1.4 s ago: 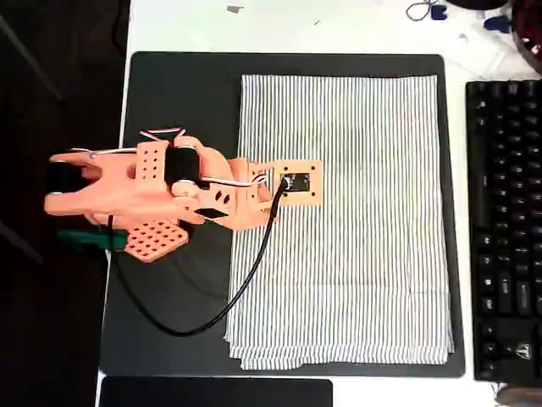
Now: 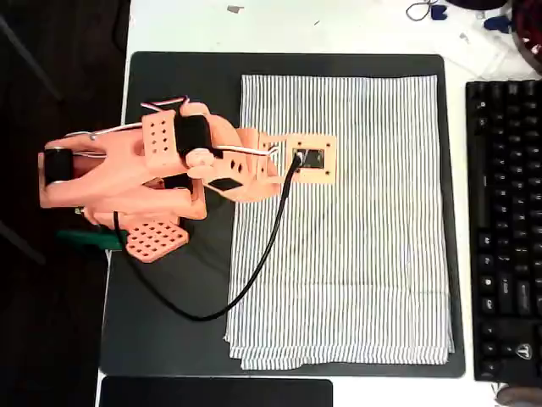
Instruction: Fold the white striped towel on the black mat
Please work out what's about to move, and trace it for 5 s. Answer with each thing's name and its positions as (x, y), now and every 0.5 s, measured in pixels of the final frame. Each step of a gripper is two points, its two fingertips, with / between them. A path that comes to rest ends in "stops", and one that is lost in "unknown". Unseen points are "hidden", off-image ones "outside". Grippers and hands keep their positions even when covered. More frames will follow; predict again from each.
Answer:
white striped towel: (340, 220) (340, 220) (340, 220) (340, 220) (340, 220) (340, 220) (340, 222) (339, 226) (340, 236) (341, 282) (339, 295)
salmon pink robot gripper: (265, 176)/(265, 170) (273, 145)/(272, 138) (280, 113)/(278, 105) (298, 94)/(295, 79) (315, 87)/(313, 66) (332, 85)/(332, 61) (342, 90)/(342, 76) (343, 91)/(343, 85) (347, 112)/(348, 107) (347, 227)/(349, 222) (329, 310)/(332, 305)

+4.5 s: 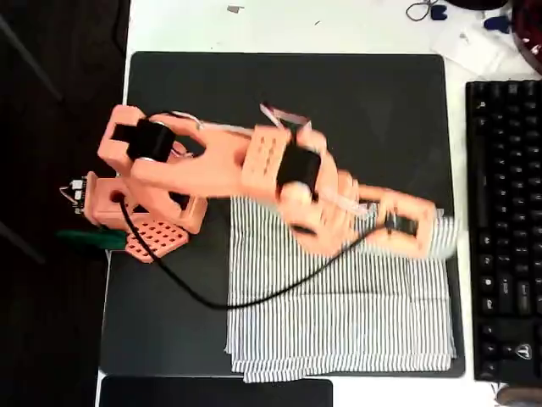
white striped towel: (341, 282) (339, 295) (338, 295) (337, 296) (336, 296) (337, 295) (359, 263) (351, 221) (352, 211) stops
salmon pink robot gripper: (347, 227)/(349, 222) (329, 310)/(332, 305) (329, 286)/(331, 276) (329, 261)/(330, 246) (329, 237)/(329, 216) (336, 226)/(336, 220) (359, 193)/(359, 187) (351, 155)/(350, 149) (348, 147)/(347, 137) (317, 160)/(316, 148) (275, 181)/(275, 172)

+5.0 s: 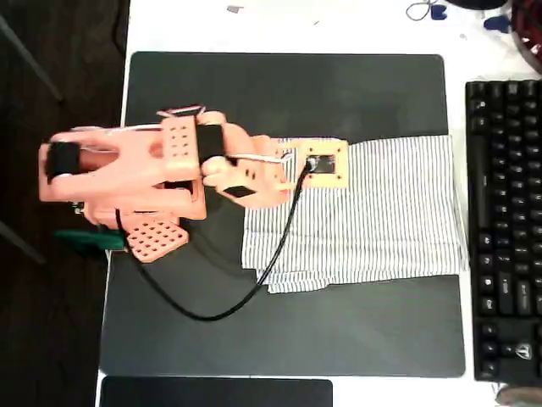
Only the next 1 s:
salmon pink robot gripper: (275, 181)/(275, 172) (263, 202)/(263, 196) (256, 204)/(256, 198)

